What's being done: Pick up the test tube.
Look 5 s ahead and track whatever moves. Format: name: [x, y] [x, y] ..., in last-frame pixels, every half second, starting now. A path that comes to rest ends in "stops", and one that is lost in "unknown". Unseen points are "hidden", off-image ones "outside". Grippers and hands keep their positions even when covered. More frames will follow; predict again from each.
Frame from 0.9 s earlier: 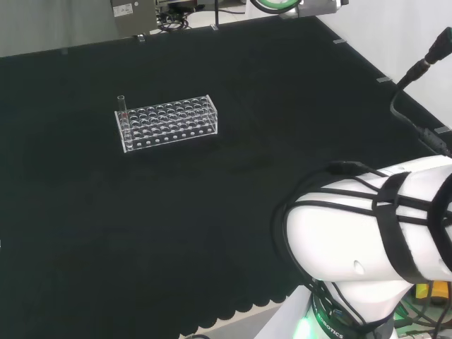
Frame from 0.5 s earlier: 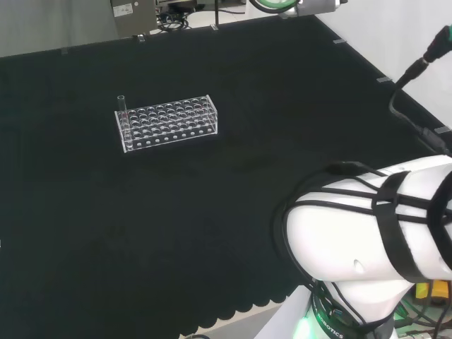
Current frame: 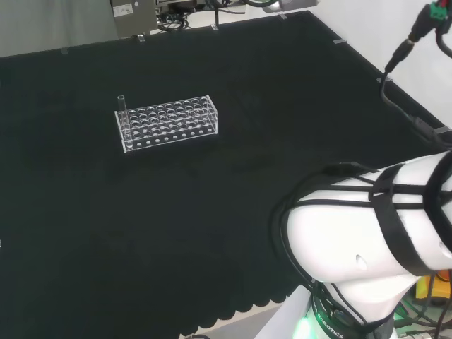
robot's hand: outside outside [207, 8] [188, 24] [157, 36] [138, 58] [125, 76] [124, 91] [133, 93] [133, 95] [129, 99]

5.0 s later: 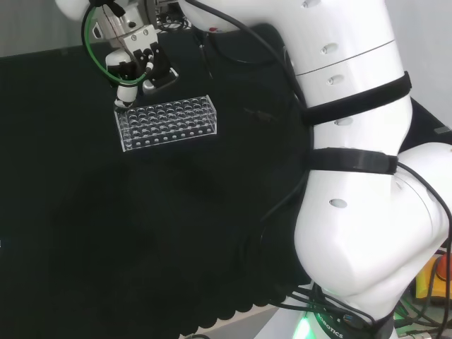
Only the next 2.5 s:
clear test tube: [124, 121] [124, 121] [124, 121] [124, 121] [122, 107] [123, 89]
robot's hand: [129, 99] [128, 102] [118, 102] [116, 106] [121, 91] [128, 75]

